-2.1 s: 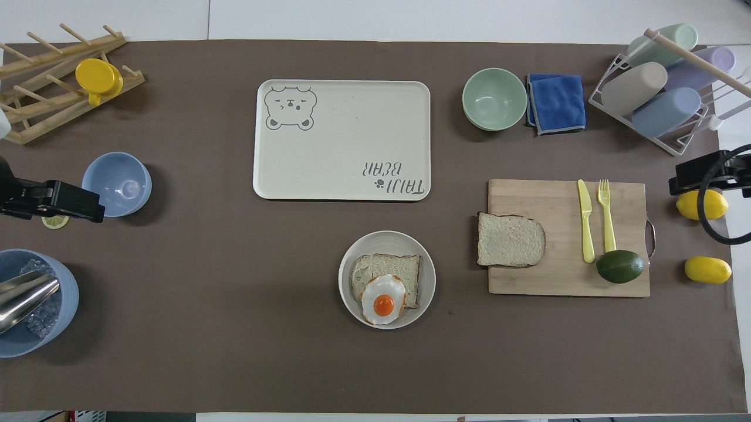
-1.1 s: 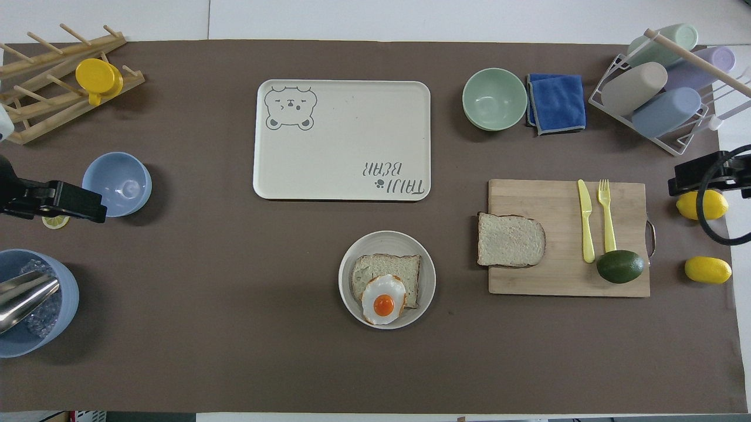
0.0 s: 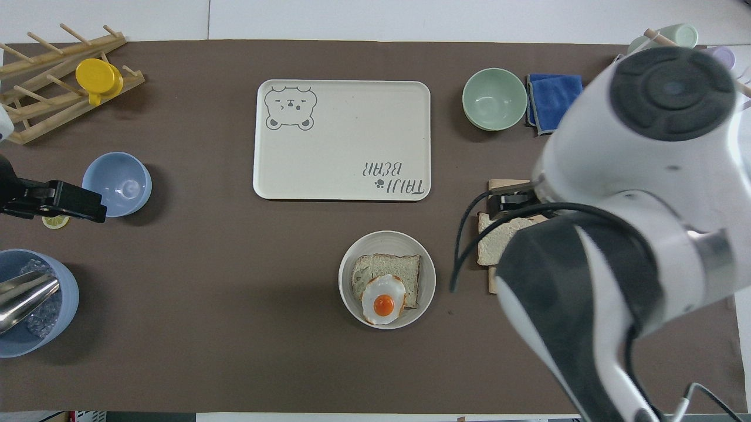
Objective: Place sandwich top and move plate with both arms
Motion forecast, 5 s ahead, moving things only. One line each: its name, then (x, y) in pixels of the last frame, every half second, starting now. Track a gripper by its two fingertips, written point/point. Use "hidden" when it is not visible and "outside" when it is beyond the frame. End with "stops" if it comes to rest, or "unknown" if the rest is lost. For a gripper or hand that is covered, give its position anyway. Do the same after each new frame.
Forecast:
plain bread slice: (510, 240) (510, 240) (510, 240) (510, 240) (510, 240) (510, 240) (481, 238) (420, 245) (387, 265) stops
robot's right gripper: (567, 208)/(505, 214) (492, 206)/(444, 207) (492, 225)/(454, 227) (495, 238)/(459, 241) (497, 241)/(465, 244) (495, 244)/(473, 247) (467, 238)/(462, 239) (401, 255)/(397, 256) (376, 275)/(372, 276) (375, 280)/(351, 286) (482, 241)/(423, 244)

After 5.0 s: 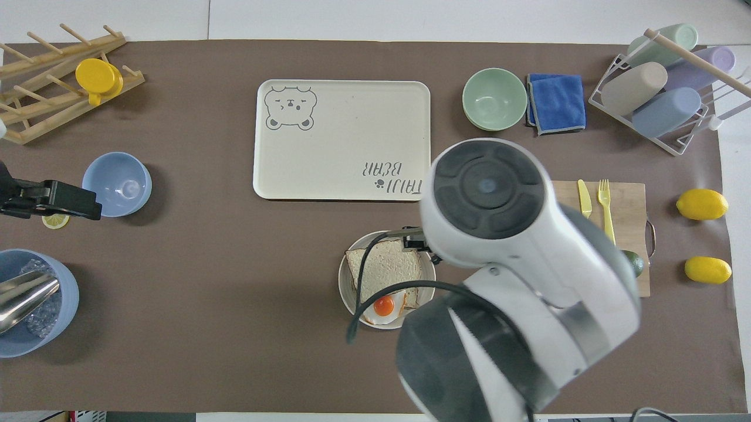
plain bread slice: (384, 270) (384, 270) (384, 270) (384, 270) (384, 270) (384, 270) (384, 270) (384, 270) (383, 268) (380, 263) (360, 229)
round white plate: (386, 279) (386, 279) (386, 279) (386, 279) (386, 279) (386, 279) (386, 279) (386, 279) (386, 278) (383, 274) (366, 242)
bread slice with fried egg: (386, 286) (386, 286) (386, 286) (386, 286) (386, 286) (386, 286) (386, 286) (386, 286) (386, 285) (383, 280) (365, 248)
robot's left gripper: (93, 210)/(25, 210) (127, 222)/(65, 222) (241, 239)/(189, 241) (319, 271)/(275, 271) (343, 280)/(308, 280) (345, 278)/(317, 279) (346, 274)/(321, 276) (345, 274)/(326, 275) (350, 276)/(332, 277) (343, 276)/(341, 276) (315, 253)/(314, 253)
robot's right gripper: (482, 241)/(423, 244) (635, 227)/(566, 223) (709, 205)/(642, 207) (701, 201)/(635, 203) (708, 200)/(642, 201) (718, 198)/(651, 198) (719, 193)/(652, 192) (728, 194)/(661, 192) (730, 195)/(663, 193) (729, 195)/(663, 193) (737, 196)/(670, 193)

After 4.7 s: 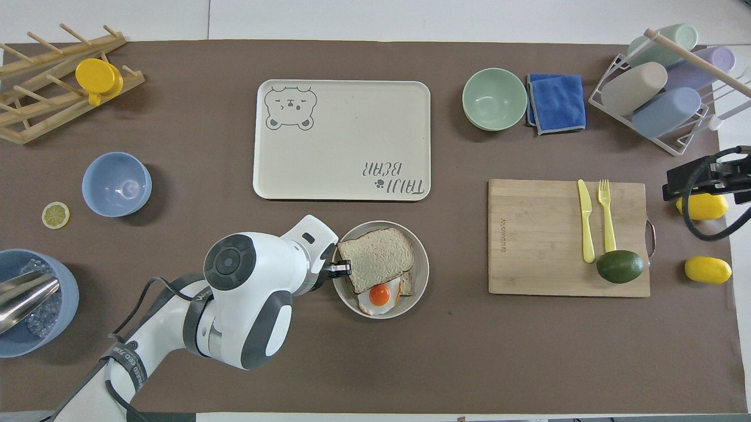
plain bread slice: (375, 258) (346, 204) (336, 150) (331, 128) stops
round white plate: (379, 270) (354, 218) (345, 164) (340, 140) stops
bread slice with fried egg: (379, 275) (353, 224) (345, 169) (341, 146) stops
robot's left gripper: (336, 270)/(335, 270) (304, 229)/(303, 230) (298, 167)/(297, 168) (293, 148)/(292, 148) (296, 147)/(293, 148) (274, 125)/(244, 139) (172, 131)/(121, 146) (107, 187)/(44, 200) (114, 223)/(49, 227) (113, 221)/(46, 224) (117, 216)/(51, 219)

